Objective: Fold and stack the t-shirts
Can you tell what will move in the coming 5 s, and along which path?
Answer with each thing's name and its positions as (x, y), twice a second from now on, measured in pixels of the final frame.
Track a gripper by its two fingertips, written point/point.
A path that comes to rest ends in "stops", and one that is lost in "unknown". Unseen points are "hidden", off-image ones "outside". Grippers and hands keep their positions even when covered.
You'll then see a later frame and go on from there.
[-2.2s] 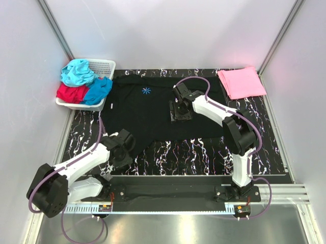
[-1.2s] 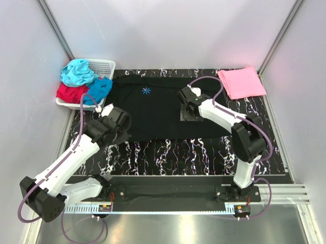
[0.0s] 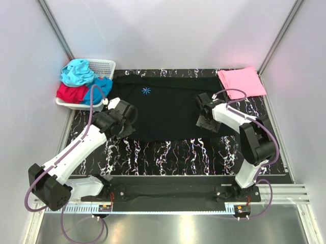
left gripper: (127, 134)/(129, 133) (129, 122)/(132, 121) (138, 112)/(154, 107) (128, 117)/(141, 112) (126, 129)/(139, 125) (130, 128)/(144, 124) (131, 126)/(146, 122) (130, 125)/(144, 121) (132, 125)/(144, 121) (136, 123)/(142, 121) (137, 122)/(139, 121)
right gripper: (197, 125)/(214, 131) (198, 125)/(214, 132) (196, 122)/(212, 128) (193, 122)/(210, 127) (193, 121)/(210, 127) (193, 121)/(210, 126) (193, 119)/(209, 124) (192, 118)/(209, 123) (192, 117)/(209, 123) (192, 117)/(209, 123) (196, 118)/(212, 124)

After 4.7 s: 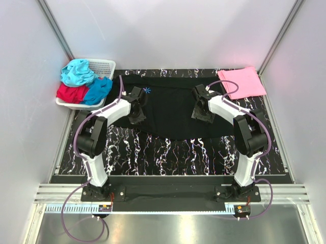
left gripper: (137, 122)/(140, 121) (136, 122)/(139, 121) (135, 122)/(138, 121) (134, 122)/(137, 121) (133, 123)/(136, 122) (133, 123)/(136, 122) (133, 123)/(136, 122) (133, 122)/(136, 121) (133, 122)/(135, 121) (123, 122)/(126, 121) (111, 123)/(113, 122)
right gripper: (192, 117)/(209, 123) (199, 119)/(215, 125) (206, 121)/(222, 128) (214, 127)/(228, 134) (220, 130)/(232, 138) (221, 125)/(233, 134) (221, 124)/(234, 134) (224, 126)/(233, 134) (227, 128)/(231, 131) (231, 123)/(233, 126) (235, 117)/(237, 119)

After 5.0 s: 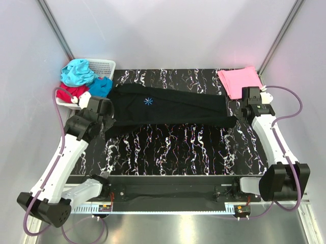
black t-shirt: (163, 108) (165, 105) (169, 103) (165, 113) (165, 125) (170, 122) (157, 108) (164, 119) (173, 129) (173, 123) (175, 113)
left gripper: (111, 124)/(113, 122) (107, 102)/(109, 100) (93, 83)/(94, 81) (70, 80)/(71, 77) (77, 80)/(78, 77) (102, 76)/(103, 74) (71, 79)/(73, 76) (94, 77)/(96, 76) (127, 81)/(130, 80) (126, 82)/(128, 81) (123, 75)/(126, 74)
right gripper: (235, 117)/(237, 119) (241, 98)/(243, 100) (249, 83)/(251, 85) (256, 79)/(257, 81) (253, 79)/(254, 81) (244, 77)/(245, 79) (254, 73)/(255, 76) (238, 74)/(240, 76) (213, 79)/(215, 81) (210, 80)/(212, 81) (218, 76)/(220, 77)

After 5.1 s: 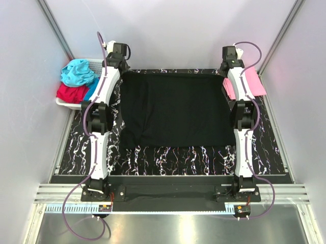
black t-shirt: (175, 110) (174, 107) (165, 93) (164, 95) (164, 104) (165, 106) (163, 103) (155, 89) (169, 111) (173, 131) (175, 120)
left gripper: (123, 73)/(126, 72) (123, 72)/(125, 71) (103, 62)/(105, 60) (86, 68)/(87, 66) (64, 65)/(66, 63) (66, 56)/(68, 53) (86, 55)/(88, 53) (61, 71)/(62, 68) (73, 53)/(75, 51) (117, 79)/(119, 78) (127, 83)/(130, 82)
right gripper: (220, 75)/(223, 76) (218, 73)/(220, 74) (228, 58)/(230, 60) (247, 68)/(249, 70) (256, 72)/(258, 75) (254, 66)/(256, 69) (246, 63)/(248, 66) (263, 65)/(265, 68) (253, 65)/(254, 67) (225, 85)/(227, 87) (215, 78)/(218, 79)

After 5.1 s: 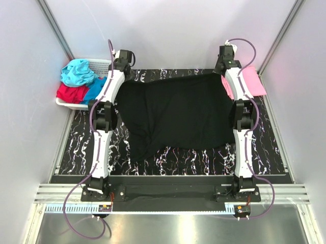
left gripper: (126, 81)/(128, 80) (126, 83)/(139, 80) (127, 86)/(139, 84) (130, 109)/(142, 106) (135, 113)/(147, 109) (133, 115)/(143, 110) (124, 110)/(135, 105) (120, 107)/(131, 102) (121, 110)/(131, 105) (126, 109)/(138, 104) (128, 111)/(140, 107)
right gripper: (214, 73)/(217, 74) (210, 82)/(221, 86) (212, 86)/(224, 90) (216, 89)/(227, 93) (213, 98)/(224, 102) (209, 101)/(220, 104) (206, 103)/(217, 105) (205, 103)/(216, 104) (202, 100)/(213, 101) (200, 100)/(212, 101) (199, 100)/(211, 101)

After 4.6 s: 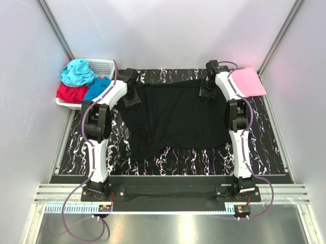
left gripper: (128, 108)/(140, 104) (128, 112)/(140, 109) (129, 115)/(141, 111) (127, 109)/(132, 107) (124, 100)/(130, 98) (118, 98)/(130, 94) (120, 90)/(131, 86) (118, 122)/(131, 118) (119, 145)/(131, 139) (120, 157)/(131, 151) (125, 149)/(128, 147)
right gripper: (199, 100)/(211, 101) (199, 100)/(211, 102) (197, 100)/(210, 103) (198, 102)/(207, 106) (198, 102)/(207, 106) (199, 101)/(208, 105) (204, 96)/(214, 99) (211, 100)/(222, 104) (210, 115)/(222, 120) (209, 127)/(222, 132) (210, 126)/(222, 131)

